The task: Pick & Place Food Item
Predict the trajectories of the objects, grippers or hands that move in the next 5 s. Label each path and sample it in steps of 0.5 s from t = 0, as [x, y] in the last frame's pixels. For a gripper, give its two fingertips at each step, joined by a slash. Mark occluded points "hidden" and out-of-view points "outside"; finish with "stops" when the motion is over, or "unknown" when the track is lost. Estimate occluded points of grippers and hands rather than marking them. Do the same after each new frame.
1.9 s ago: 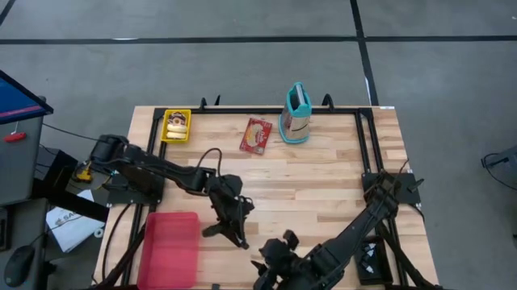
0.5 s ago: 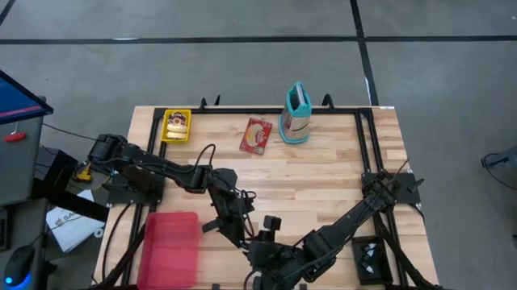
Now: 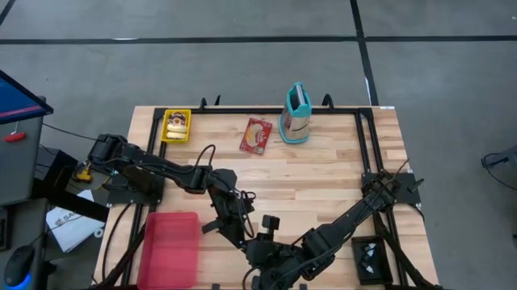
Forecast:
small light bulb: [244, 246] [243, 243] hidden hidden hidden hidden hidden hidden hidden hidden [364, 259]
robot's left gripper: [244, 246]/[240, 248] [242, 241]/[237, 244] [231, 226]/[224, 230] [220, 222]/[213, 228] [224, 231]/[218, 237] [237, 229]/[233, 235] [247, 237]/[243, 243] [248, 236]/[243, 242] [235, 213]/[233, 221] [221, 202]/[219, 212] [214, 196]/[211, 206]
robot's right gripper: [242, 247]/[243, 241] [243, 248]/[245, 242] [264, 251]/[266, 246] [317, 277]/[319, 273] outside [373, 282]/[376, 279] [381, 264]/[383, 260] [383, 265]/[388, 257] [348, 262]/[357, 253] [276, 231]/[287, 225] [244, 193]/[255, 192]

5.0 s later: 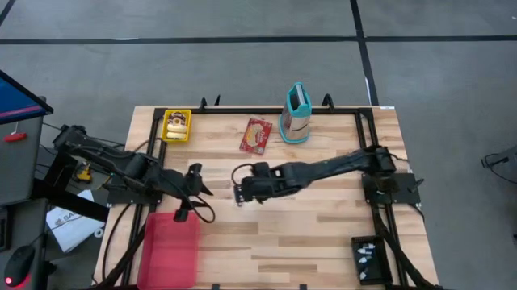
robot's left gripper: [214, 196]/[211, 206] [197, 188]/[194, 198] [195, 197]/[190, 207] [195, 200]/[189, 211] [194, 201]/[189, 211] [194, 202]/[189, 212] [197, 203]/[191, 213] [214, 212]/[208, 223] [235, 222]/[230, 232] [242, 211]/[239, 221] [241, 201]/[241, 211]
robot's right gripper: [244, 193]/[255, 192] [232, 210]/[242, 209] [234, 204]/[245, 203] [239, 198]/[249, 198] [247, 198]/[251, 197] [267, 212]/[270, 211] [289, 255]/[294, 253] outside/[336, 288] [373, 267]/[378, 265] [377, 262]/[383, 259] [345, 244]/[354, 239]

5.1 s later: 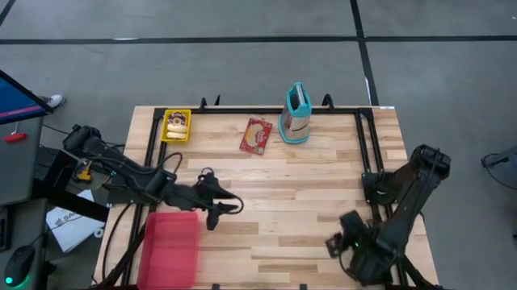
red food box: [256, 136] [256, 136] [256, 136] [256, 136] [255, 133] [252, 153] [224, 184] [190, 216] [163, 241] [167, 241] [171, 241]
robot's left gripper: [238, 197]/[239, 206] [242, 170]/[244, 180] [254, 152]/[253, 161] [256, 151]/[255, 159] [255, 145]/[255, 149] [255, 155]/[255, 155] [225, 201]/[225, 201] [178, 232]/[178, 232] [165, 232]/[165, 232] [171, 242]/[171, 242] [174, 255]/[172, 266]
robot's right gripper: [334, 237]/[344, 232] [314, 202]/[322, 200] [309, 196]/[318, 196] [306, 199]/[314, 199] [305, 199]/[313, 200] [305, 201]/[313, 201] [302, 201]/[310, 200] [299, 203]/[306, 201] [299, 204]/[306, 201] [299, 207]/[306, 204] [298, 210]/[305, 208]

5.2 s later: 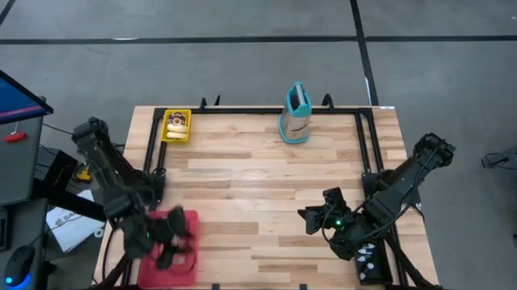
robot's left gripper: [194, 244]/[192, 256] [205, 183]/[205, 188] [209, 177]/[208, 180] [199, 181]/[198, 182] [202, 181]/[202, 181] [205, 167]/[205, 167] [208, 170]/[208, 170] stops
robot's right gripper: [298, 211]/[305, 208] [296, 205]/[303, 203] [292, 199]/[300, 198] [286, 191]/[294, 191] [284, 187]/[292, 186] [281, 188]/[289, 184] [251, 188]/[254, 180] [255, 182]/[253, 173] [306, 181]/[304, 172] [316, 181]/[315, 173] [324, 180]/[323, 171]

